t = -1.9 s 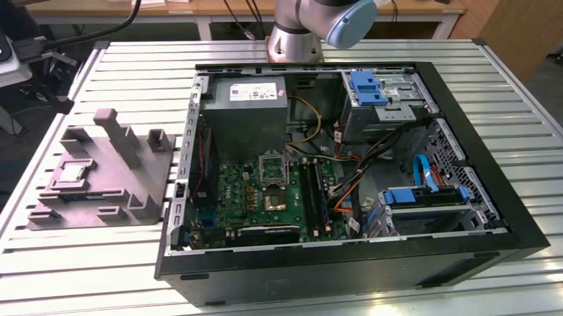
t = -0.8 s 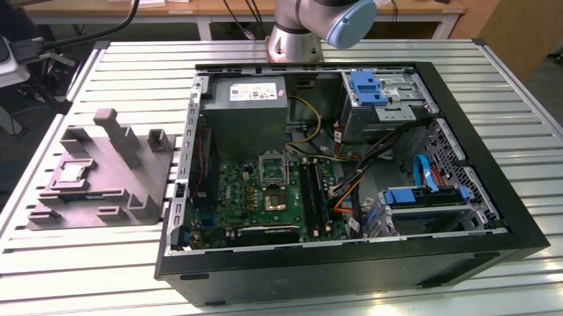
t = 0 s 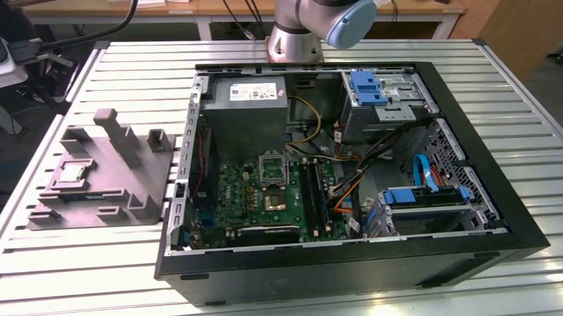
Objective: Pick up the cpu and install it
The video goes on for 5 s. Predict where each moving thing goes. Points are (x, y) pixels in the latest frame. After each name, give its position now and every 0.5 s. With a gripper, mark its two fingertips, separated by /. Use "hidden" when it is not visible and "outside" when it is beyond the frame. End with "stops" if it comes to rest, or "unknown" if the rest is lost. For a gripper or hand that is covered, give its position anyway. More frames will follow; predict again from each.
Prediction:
gripper: (67, 116)/(67, 116) (65, 116)/(65, 116) (65, 116)/(65, 116) (64, 116)/(64, 116) (64, 116)/(64, 116) (63, 115)/(63, 115) (61, 113)/(61, 113) (60, 111)/(60, 111) stops

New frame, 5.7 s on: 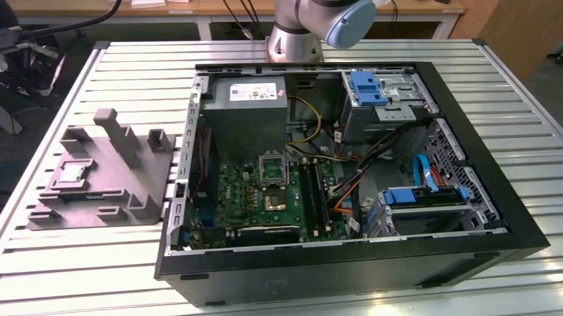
gripper: (54, 110)/(54, 110) (53, 111)/(52, 111) (51, 111)/(50, 111) (49, 111)/(49, 111) (47, 111)/(46, 111) (44, 111)/(44, 111) (41, 111)/(41, 111) (38, 111)/(37, 111) (34, 111)/(34, 111) stops

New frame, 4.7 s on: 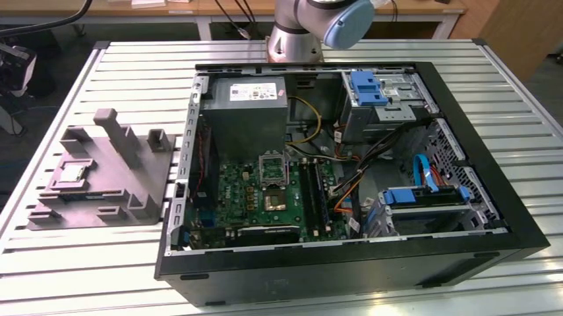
gripper: (30, 112)/(30, 112) (30, 112)/(29, 112) (30, 112)/(29, 112) (32, 112)/(27, 112) (38, 112)/(21, 111) (43, 111)/(14, 111) (45, 111)/(12, 110) (45, 111)/(11, 111) (45, 111)/(11, 111) (42, 111)/(15, 112) (41, 112)/(17, 112)

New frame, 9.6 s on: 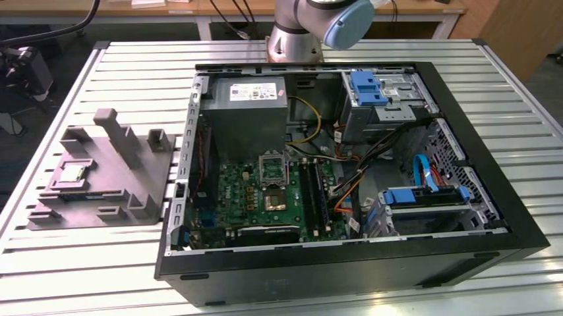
gripper: (50, 115)/(14, 115) (51, 117)/(14, 117) (52, 118)/(16, 119) (52, 118)/(16, 119) (52, 119)/(16, 119) (53, 119)/(17, 120) (54, 120)/(18, 121) (54, 121)/(18, 121) (55, 122)/(19, 122) (56, 123)/(20, 124) (57, 125)/(22, 126)

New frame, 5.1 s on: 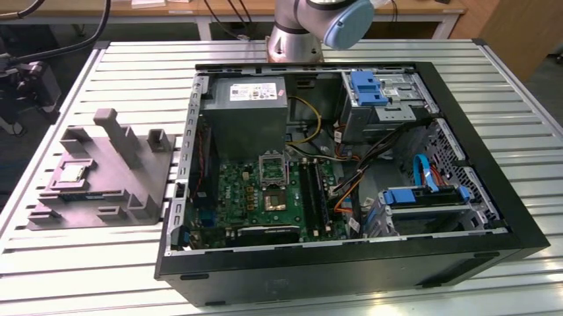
gripper: (57, 126)/(22, 126) (58, 128)/(23, 129) (59, 131)/(24, 132) (60, 133)/(26, 134) (62, 135)/(27, 136) (63, 137)/(28, 138) (63, 138)/(29, 139) stops

